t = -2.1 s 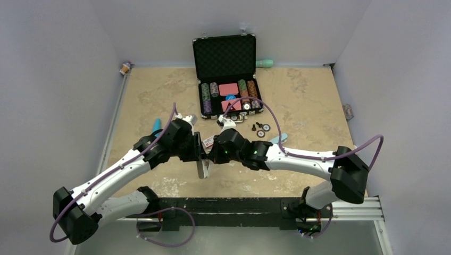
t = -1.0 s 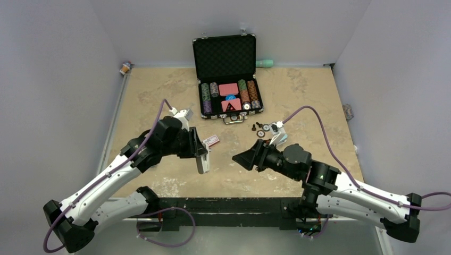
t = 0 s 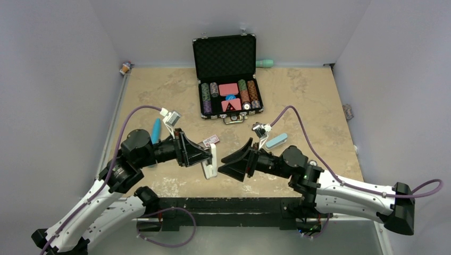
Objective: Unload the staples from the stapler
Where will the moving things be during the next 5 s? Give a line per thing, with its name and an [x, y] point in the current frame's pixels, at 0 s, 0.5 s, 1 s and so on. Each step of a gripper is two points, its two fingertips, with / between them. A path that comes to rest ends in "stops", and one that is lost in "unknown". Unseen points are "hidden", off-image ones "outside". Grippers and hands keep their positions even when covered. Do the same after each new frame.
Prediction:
white stapler: [210, 161] [209, 161] [206, 161] [205, 160] [205, 160] [212, 156] [236, 142] hidden hidden [284, 148] [284, 148]
robot's left gripper: [209, 151]/[212, 154] [209, 151]/[210, 153] [206, 151]/[207, 154] [205, 150]/[206, 154] [204, 150]/[205, 154] [187, 145]/[197, 151] [151, 156]/[172, 155] [145, 158]/[167, 156] stops
robot's right gripper: [218, 169]/[221, 160] [206, 173]/[208, 162] [204, 172]/[205, 166] [198, 177]/[200, 168] [197, 177]/[198, 172] [201, 171]/[204, 167] [236, 145]/[242, 146] [270, 148]/[275, 151] [279, 150]/[284, 154] [276, 147]/[283, 153] [271, 141]/[285, 150]

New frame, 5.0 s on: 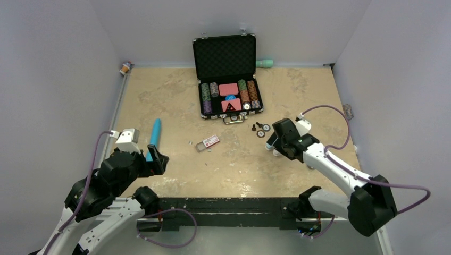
robot's right gripper: [272, 141]/[285, 151] [251, 138]/[270, 143] [227, 151]/[243, 149] [202, 157]/[217, 152] [199, 154]/[212, 149] [207, 154]/[218, 152] [208, 152]/[218, 151] [207, 151]/[215, 150] [208, 151]/[215, 149] stops

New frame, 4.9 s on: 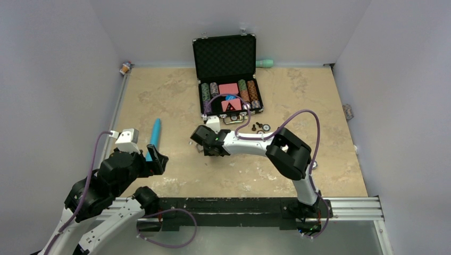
robot's right gripper: [210, 149]/[217, 148] [211, 149]/[216, 149] [211, 148]/[216, 147] [213, 148]/[215, 147] [214, 148]/[214, 148] [216, 149]/[216, 149] [217, 149]/[217, 149] [206, 143]/[206, 143] [205, 143]/[205, 143] [203, 144]/[203, 144] [201, 143]/[206, 142]

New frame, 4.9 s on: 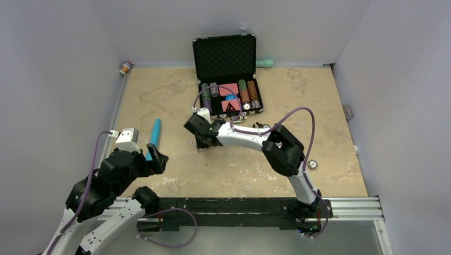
robot's left gripper: [146, 158]/[167, 157] [146, 158]/[167, 156] [150, 156]/[172, 155] [170, 147]/[189, 147] [178, 142]/[192, 141] [180, 145]/[191, 144] [183, 144]/[192, 143] [186, 141]/[193, 140] stops
robot's right gripper: [202, 143]/[206, 142] [201, 142]/[206, 141] [209, 145]/[221, 143] [232, 148]/[248, 146] [250, 156]/[264, 153] [254, 160]/[268, 157] stops

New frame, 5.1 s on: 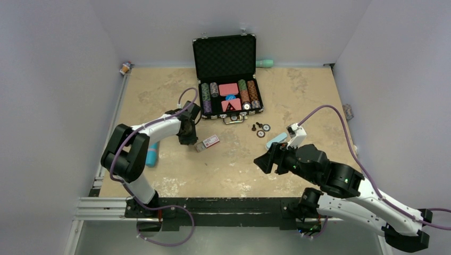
robot's left gripper: [188, 143]/[192, 143] [188, 143]/[192, 142] [189, 142]/[191, 142] [188, 139]/[190, 139] [196, 141]/[198, 142] [200, 145]/[202, 146] [200, 144]/[202, 145] [197, 143]/[204, 144] [195, 136]/[205, 138] [184, 140]/[193, 141] [165, 150]/[176, 152]
robot's right gripper: [254, 160]/[268, 157] [254, 160]/[268, 157] [254, 160]/[268, 157] [254, 160]/[268, 157] [259, 159]/[273, 157] [261, 160]/[275, 158] [262, 160]/[276, 158] [263, 160]/[277, 159] [263, 160]/[277, 159] [258, 160]/[270, 158] [223, 152]/[237, 150]

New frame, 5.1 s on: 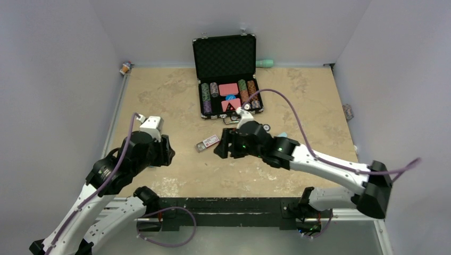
robot's left gripper: [163, 151]/[174, 152] [162, 151]/[173, 153] [163, 151]/[172, 152] [163, 151]/[172, 152] [164, 151]/[172, 152] [173, 146]/[176, 146] [186, 135]/[186, 135] [191, 135]/[191, 135] [196, 138]/[196, 138] stops
robot's right gripper: [215, 150]/[228, 148] [207, 128]/[208, 128] [204, 129]/[204, 129] [209, 135]/[209, 135] [216, 141]/[216, 141] [228, 136]/[228, 136] [230, 156]/[230, 156] [227, 155]/[227, 155] [225, 158]/[225, 158] [222, 154]/[222, 154] [222, 152]/[222, 152]

